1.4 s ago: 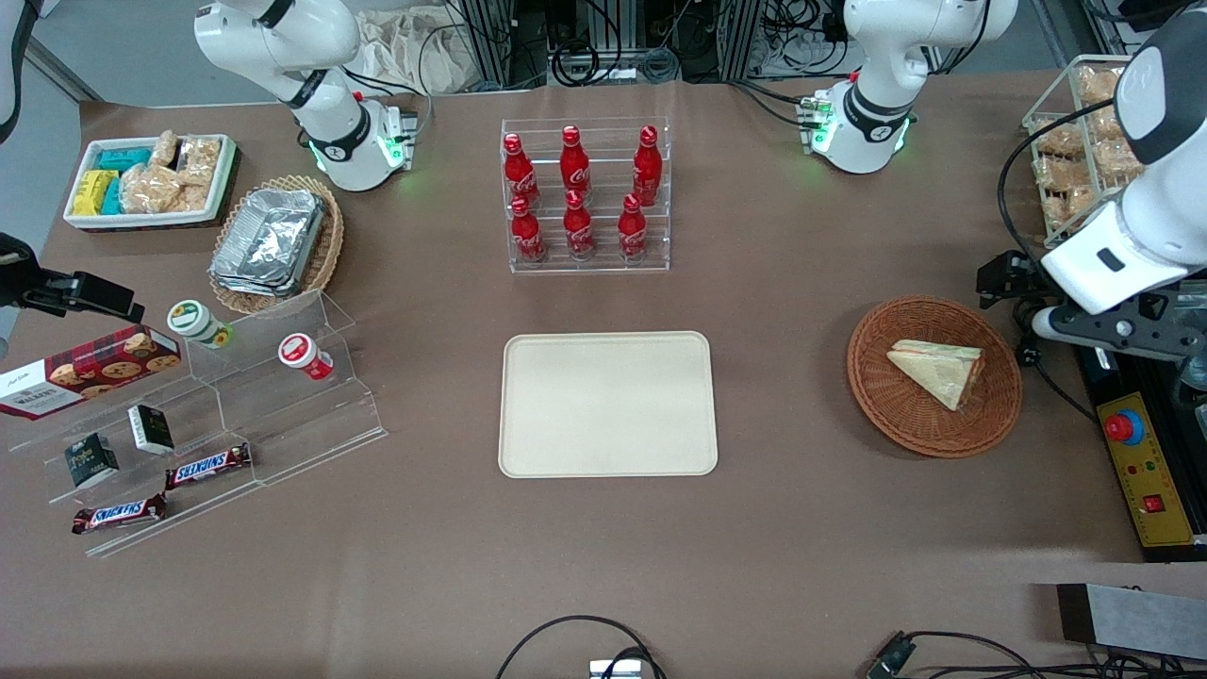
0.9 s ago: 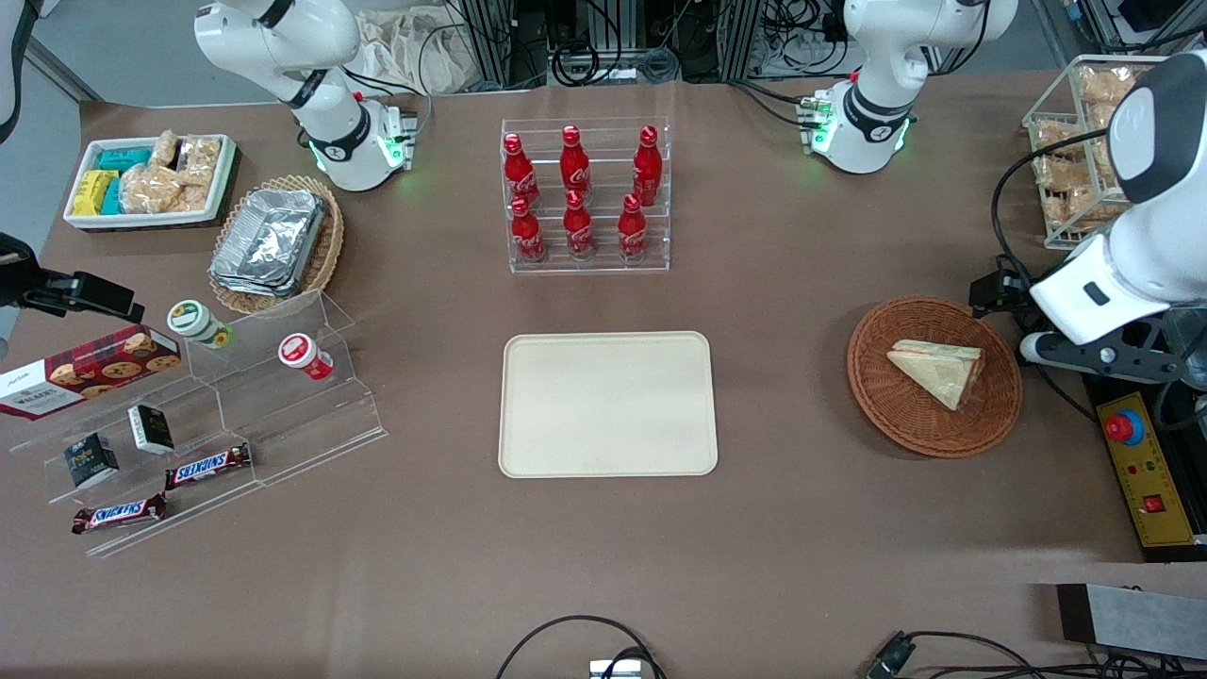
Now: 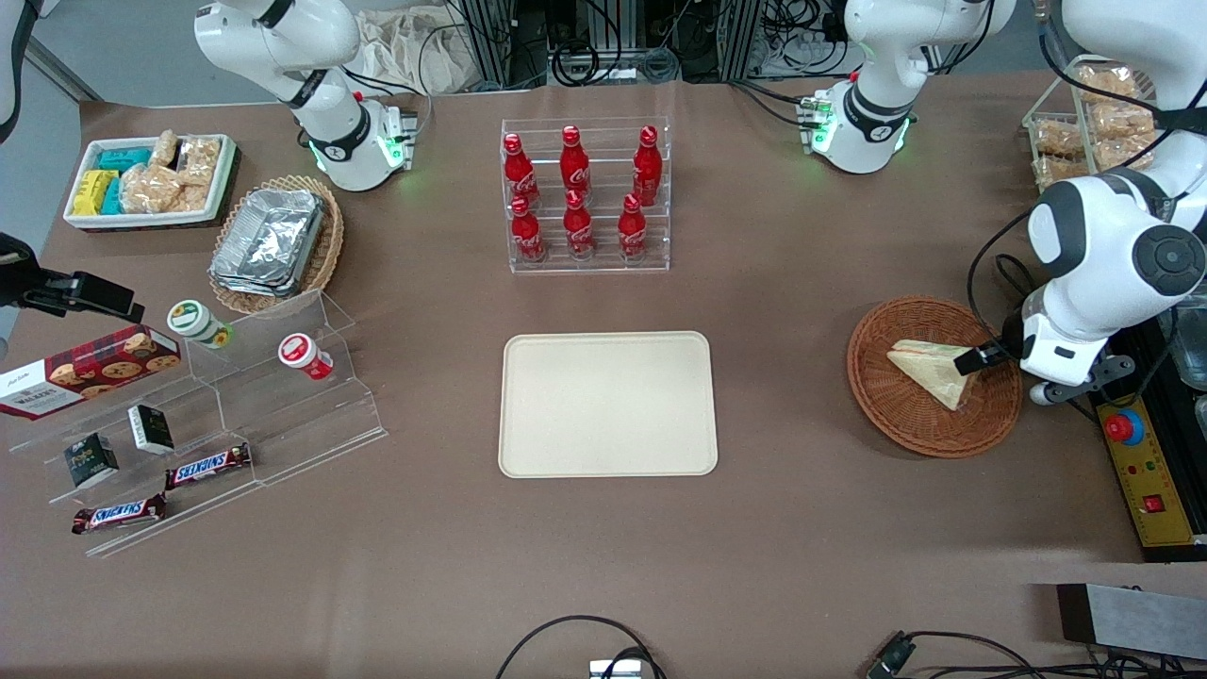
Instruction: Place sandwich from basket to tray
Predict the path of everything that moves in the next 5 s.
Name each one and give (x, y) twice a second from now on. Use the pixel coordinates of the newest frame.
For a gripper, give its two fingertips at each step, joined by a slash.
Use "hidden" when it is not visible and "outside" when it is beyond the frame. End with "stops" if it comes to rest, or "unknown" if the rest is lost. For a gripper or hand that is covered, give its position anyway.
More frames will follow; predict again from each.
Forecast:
wrapped triangular sandwich: (937, 370) (935, 370) (933, 370) (924, 369) (909, 367) (852, 369) (724, 377) hidden hidden (690, 385) (690, 385)
gripper: (964, 369)/(1012, 347) (949, 369)/(993, 345) (938, 378)/(974, 350) (941, 383)/(955, 369) (952, 369)/(962, 362) (842, 368)/(856, 364) (709, 396)/(721, 395) (696, 390)/(705, 390) (675, 387)/(716, 387) (719, 397)/(778, 392) (822, 370)/(886, 364)

